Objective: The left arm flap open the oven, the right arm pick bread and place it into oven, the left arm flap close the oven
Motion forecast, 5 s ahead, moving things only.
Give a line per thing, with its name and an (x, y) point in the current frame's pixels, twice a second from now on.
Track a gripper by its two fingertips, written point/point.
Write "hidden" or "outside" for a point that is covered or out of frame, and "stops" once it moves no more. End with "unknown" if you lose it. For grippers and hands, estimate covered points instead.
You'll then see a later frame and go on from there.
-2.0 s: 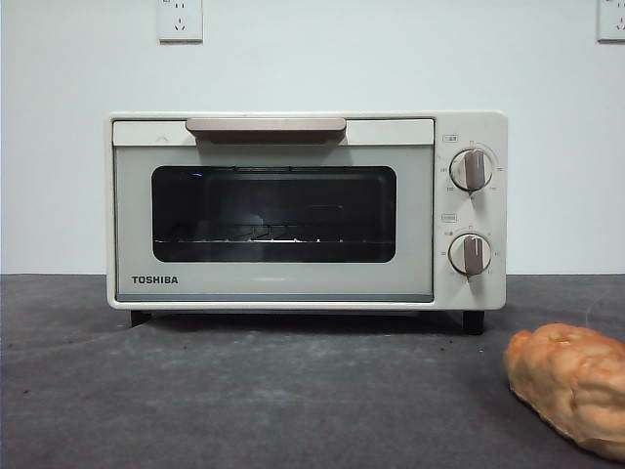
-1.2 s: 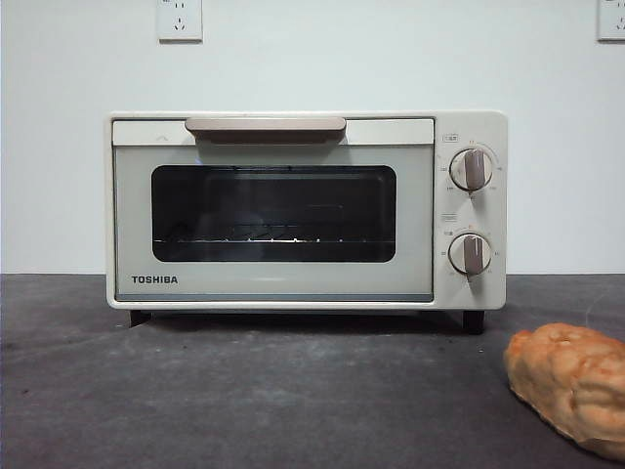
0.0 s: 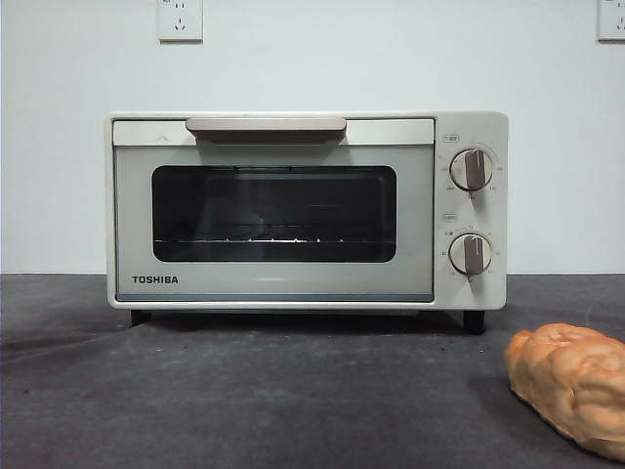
golden bread loaf: (576, 390) (576, 390) (576, 390) (576, 390) (576, 390) (574, 392) (569, 353) (552, 183) (559, 73) (572, 20) (577, 6)
left black gripper: outside outside outside outside outside outside (0, 20)/(3, 15) (81, 24)/(87, 16) (171, 47)/(177, 39) (229, 100)/(236, 93) (262, 119)/(269, 114)
right black gripper: outside (608, 18)/(616, 23) (577, 37)/(589, 42) (530, 229)/(614, 243) (501, 349)/(610, 347) (515, 392)/(595, 374) (514, 357)/(589, 340) (482, 184)/(565, 179) (482, 102)/(572, 100) outside outside

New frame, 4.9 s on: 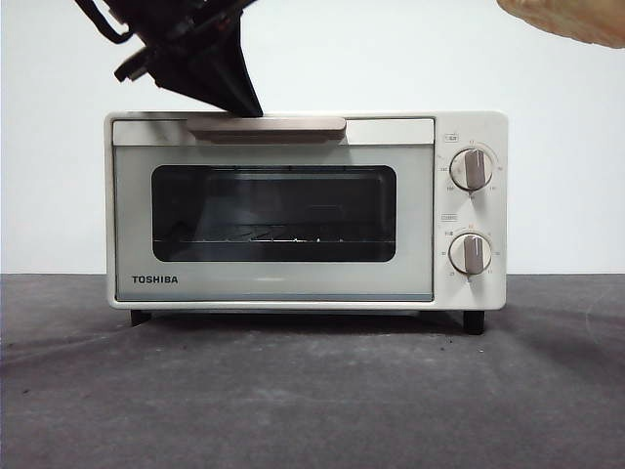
golden bread loaf: (577, 6) (577, 6) (577, 6) (577, 6) (573, 9) (524, 52) (443, 110) (317, 193) (316, 223) (308, 228) (308, 228)
oven door with glass window: (273, 210) (272, 209) (267, 211) (256, 266) (254, 333) stops
left black gripper: (255, 118)/(262, 113) (279, 121)/(286, 115) (301, 137)/(309, 130) (290, 176)/(300, 170) (267, 150)/(277, 146) outside outside outside outside outside outside
right black gripper: outside outside outside outside outside outside (384, 108)/(483, 118) (285, 182)/(349, 199) (291, 205)/(354, 224) (277, 150)/(358, 184) (385, 16)/(467, 52)

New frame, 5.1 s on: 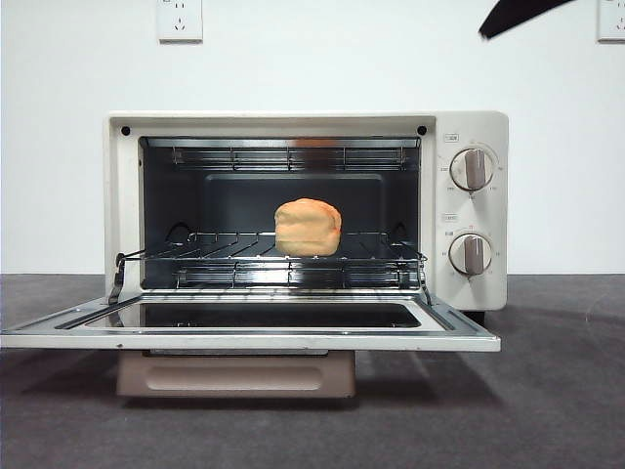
golden bread loaf: (308, 228) (308, 228) (308, 228) (310, 227) (317, 214) stops
oven door with glass window: (254, 333) (254, 333) (254, 333) (256, 331) (267, 270) (274, 224) (276, 209) stops
left black gripper: outside outside (44, 342)/(54, 334) (50, 355)/(60, 348) (81, 317)/(89, 308) (111, 245)/(117, 236) (118, 190)/(124, 183) (101, 134)/(107, 127) (59, 4)/(65, 0) outside outside

